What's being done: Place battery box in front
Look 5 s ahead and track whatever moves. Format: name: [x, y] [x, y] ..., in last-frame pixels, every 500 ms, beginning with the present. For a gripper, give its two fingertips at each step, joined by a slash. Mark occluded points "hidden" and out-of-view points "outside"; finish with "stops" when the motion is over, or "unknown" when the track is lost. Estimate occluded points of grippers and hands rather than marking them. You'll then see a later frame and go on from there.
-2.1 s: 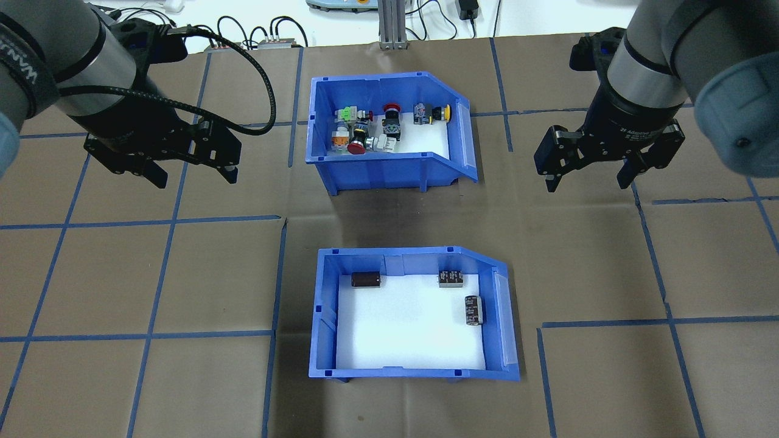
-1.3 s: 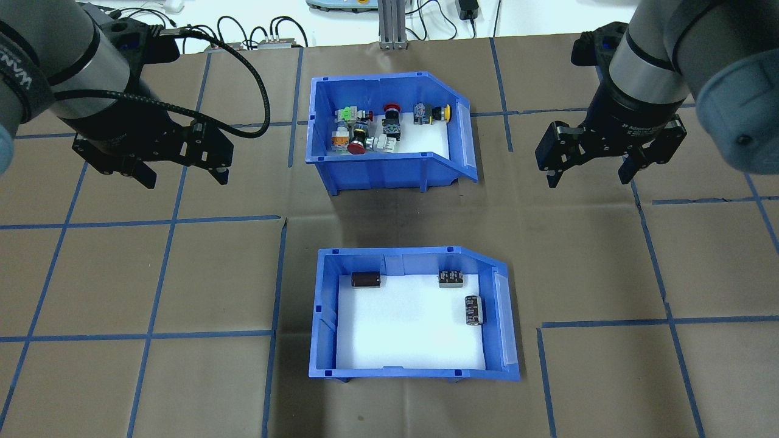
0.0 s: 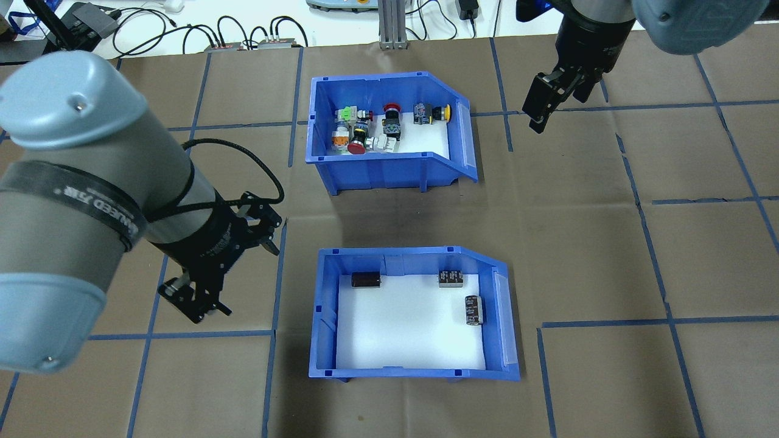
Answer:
blue bin with black batteries: [413, 314] [413, 314] [413, 314] [413, 314] [413, 314] [413, 313] [409, 307] [386, 288] [360, 271] [334, 242] [326, 181]
blue bin with colorful push buttons: [391, 131] [391, 131] [391, 131] [391, 131] [391, 131] [391, 131] [390, 130] [399, 114] [437, 79] [516, 52] [580, 61]
robot's left gripper: [224, 307]/[269, 254] [300, 390]/[319, 324] [358, 400]/[362, 336] [378, 402]/[379, 341] [386, 402]/[388, 356] [393, 377]/[393, 377] [389, 367]/[389, 367] [363, 350]/[363, 350] [331, 334]/[331, 334] [305, 304]/[305, 304] [290, 231]/[290, 231]
robot's right gripper: [535, 128]/[576, 99] [492, 128]/[508, 89] [432, 129]/[435, 88] [377, 145]/[376, 105] [378, 168]/[376, 131] [376, 169]/[375, 148] [375, 159]/[375, 157] [377, 146]/[377, 146] [424, 105]/[424, 105] [504, 79]/[504, 78] [579, 90]/[579, 89]

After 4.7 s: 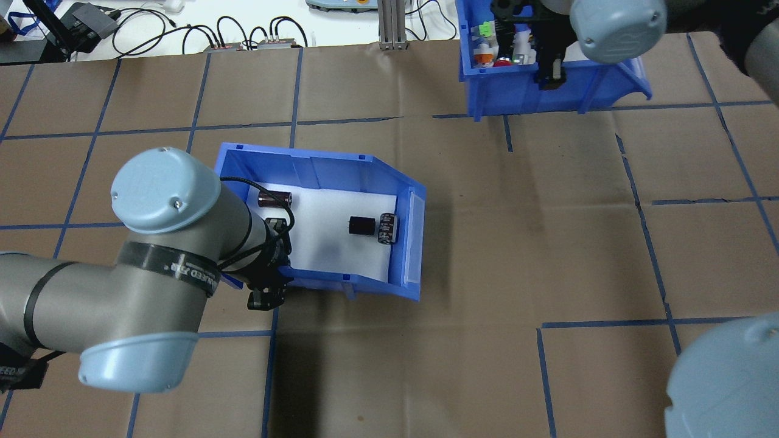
blue bin with black batteries: [318, 220] [333, 152] [360, 106] [389, 107] [397, 118] stops
blue bin with colorful push buttons: [550, 50] [602, 69] [623, 102] [617, 148] [626, 181] [619, 212] [604, 227] [562, 234] [498, 248] [447, 261] [440, 266]
robot's left gripper: [289, 276]/[289, 276] [302, 199]/[302, 199] [345, 150]/[345, 150] [376, 148]/[376, 144] [378, 163]/[379, 128] [365, 155]/[366, 116] [309, 142]/[330, 98] [214, 158]/[275, 131] [189, 164]/[258, 164] [200, 165]/[267, 166] [192, 162]/[259, 168]
robot's right gripper: [541, 80]/[541, 80] [599, 100]/[599, 100] [623, 137]/[623, 137] [623, 185]/[623, 184] [634, 224]/[634, 224] [630, 262]/[629, 261] [611, 276]/[611, 276] [560, 286]/[560, 285] [489, 300]/[488, 299] [429, 317]/[429, 315] [418, 324]/[417, 314]

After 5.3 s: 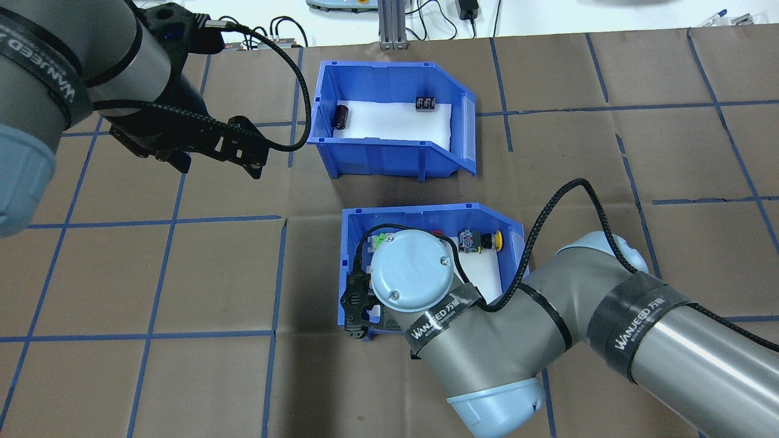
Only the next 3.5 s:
robot's left gripper: [190, 168]/[257, 174] [184, 181]/[250, 188] stops
robot's right gripper: [419, 348]/[419, 293] [424, 342]/[425, 287] [441, 314]/[447, 258] [473, 255]/[496, 206] [515, 210]/[564, 182] [526, 186]/[590, 185] [532, 164]/[597, 170] [538, 163]/[605, 168]

